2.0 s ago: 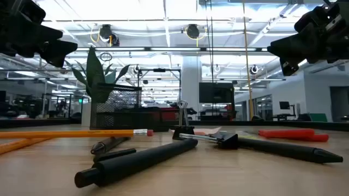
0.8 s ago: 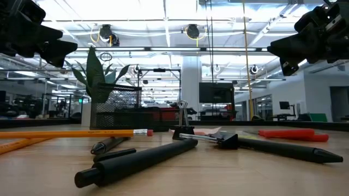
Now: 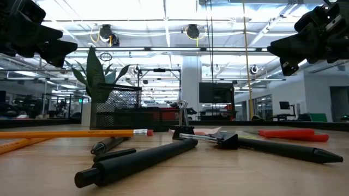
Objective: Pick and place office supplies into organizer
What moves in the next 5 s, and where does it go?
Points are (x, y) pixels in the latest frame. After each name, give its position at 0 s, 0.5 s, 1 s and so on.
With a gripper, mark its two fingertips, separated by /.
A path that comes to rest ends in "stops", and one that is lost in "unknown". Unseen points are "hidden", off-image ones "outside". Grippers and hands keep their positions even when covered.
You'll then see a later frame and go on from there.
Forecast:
robot's left gripper: (78, 48)/(63, 38) (78, 48)/(62, 38) (78, 48)/(62, 38) (79, 30)/(64, 16) (80, 29)/(66, 14) (82, 24)/(71, 13) (82, 24)/(71, 12) (83, 25)/(72, 14) stops
robot's right gripper: (271, 54)/(269, 57) (271, 54)/(269, 57) (271, 51)/(268, 55) (270, 30)/(268, 34) (268, 27)/(265, 32) (240, 46)/(239, 49) (190, 32)/(189, 35) (182, 76)/(186, 78) (181, 95)/(185, 95) (179, 103)/(184, 104) (174, 117)/(180, 117)

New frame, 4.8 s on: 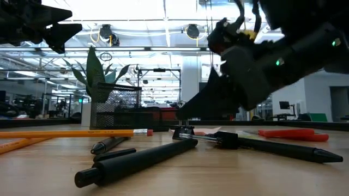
black binder clip: (183, 124) (183, 124) (183, 124) (174, 116) (147, 92) (136, 99) (129, 104) (127, 114) (127, 119) stops
robot's left gripper: (83, 28)/(73, 16) (83, 28)/(73, 16) (83, 28)/(73, 16) (83, 28)/(73, 16) (83, 28)/(73, 16) (83, 28)/(73, 16) (84, 29)/(74, 18) (84, 29)/(74, 18) (84, 29)/(74, 18) (84, 30)/(73, 18) (37, 42)/outside
robot's right gripper: (177, 118)/(183, 117) (172, 113)/(178, 114) (175, 115)/(176, 115) (165, 102)/(166, 102) (142, 80)/(143, 80) (136, 83)/(136, 83) (125, 95)/(125, 95) (124, 98)/(128, 99) (117, 90)/(123, 91) (110, 73)/(116, 74) (112, 79)/(117, 81)

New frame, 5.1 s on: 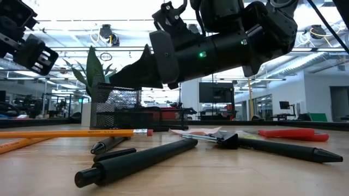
black binder clip: hidden hidden hidden hidden hidden hidden hidden hidden (27, 124) (36, 128) (42, 131)
robot's left gripper: (36, 46)/outside (27, 57)/outside outside outside outside outside outside outside (44, 75)/(43, 74) (65, 60)/(62, 58) (80, 67)/(75, 59)
robot's right gripper: (112, 80)/(118, 81) (113, 86)/(119, 87) (114, 89)/(120, 90) (115, 91)/(121, 91) (118, 98)/(123, 98) (117, 97)/(123, 97) (118, 97)/(123, 97) (118, 97)/(123, 97) (127, 96)/(134, 95) (117, 70)/(122, 72) (101, 76)/(106, 79)

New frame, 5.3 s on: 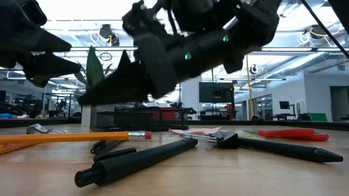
black binder clip: (42, 131) (42, 131) (42, 131) (43, 131) (45, 131) (52, 121) (71, 100) (98, 94) (115, 110) (116, 120) (116, 120)
yellow pencil with eraser: (74, 137) (74, 137) (74, 138) (68, 142) (61, 149) stops
black pen: (109, 144) (109, 144) (109, 144) (113, 143) (119, 141) stops
robot's left gripper: (82, 67)/(70, 47) (71, 28)/outside (61, 15)/outside (59, 14)/outside (57, 13)/outside (57, 12)/outside (58, 13)/outside (58, 15)/outside (57, 19)/outside (57, 20)/outside (58, 21)/outside
robot's right gripper: (79, 100)/(89, 100) (77, 92)/(86, 94) (53, 126)/(67, 122) (54, 143)/(66, 139) (60, 140)/(63, 139) (58, 123)/(61, 123) (68, 98)/(70, 98) (110, 92)/(112, 91) (120, 104)/(122, 103) (118, 104)/(124, 101) (112, 102)/(117, 98)

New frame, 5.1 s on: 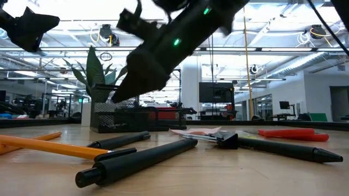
black pen: (286, 150) (286, 150) (286, 150) (286, 150) (286, 150) (286, 150) (285, 150) (282, 149) (279, 148) stops
robot's left gripper: (60, 21)/outside (98, 34)/(80, 4) (99, 42)/(80, 14) (98, 45)/(79, 18) (98, 48)/(80, 21) stops
robot's right gripper: (116, 99)/(121, 94) (140, 106)/(144, 101) (184, 78)/(187, 79) (211, 64)/(204, 72) (199, 64)/(192, 71) (206, 120)/(200, 119) (213, 138)/(202, 132) (226, 131)/(206, 120) (237, 147)/(210, 130) (224, 143)/(200, 126) (226, 141)/(199, 127)

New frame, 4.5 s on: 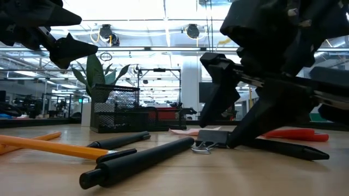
black binder clip: (213, 140) (213, 142) (220, 144) (228, 145) stops
robot's left gripper: (99, 49)/(81, 22) (99, 49)/(81, 22) (99, 49)/(81, 22) (98, 50)/(81, 24) (99, 48)/(82, 21) (98, 54)/(81, 28) (97, 62)/(82, 38) (86, 85)/(66, 69) (83, 87)/(57, 73) (81, 88)/(53, 75) (76, 90)/(44, 75)
robot's right gripper: (224, 143)/(200, 126) (226, 141)/(199, 127) (241, 142)/(211, 129) (242, 142)/(217, 133) (175, 35)/(171, 67) (155, 33)/(162, 71) (182, 53)/(197, 73) (186, 65)/(209, 84) (194, 101)/(226, 114) (154, 63)/(184, 82) (129, 51)/(163, 76)

